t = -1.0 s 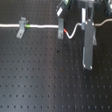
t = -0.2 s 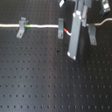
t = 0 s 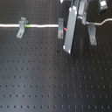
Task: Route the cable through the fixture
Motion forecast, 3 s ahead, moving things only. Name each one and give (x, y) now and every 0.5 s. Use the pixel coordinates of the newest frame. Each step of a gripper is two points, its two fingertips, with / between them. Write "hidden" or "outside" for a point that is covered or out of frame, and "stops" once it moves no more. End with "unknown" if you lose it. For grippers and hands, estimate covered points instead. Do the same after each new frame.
robot gripper: (84, 24)/(85, 23) (84, 16)/(85, 15) (85, 16)/(86, 15) (84, 19)/(85, 18) (83, 20)/(85, 19) (82, 31)/(84, 29) (83, 33)/(84, 32)

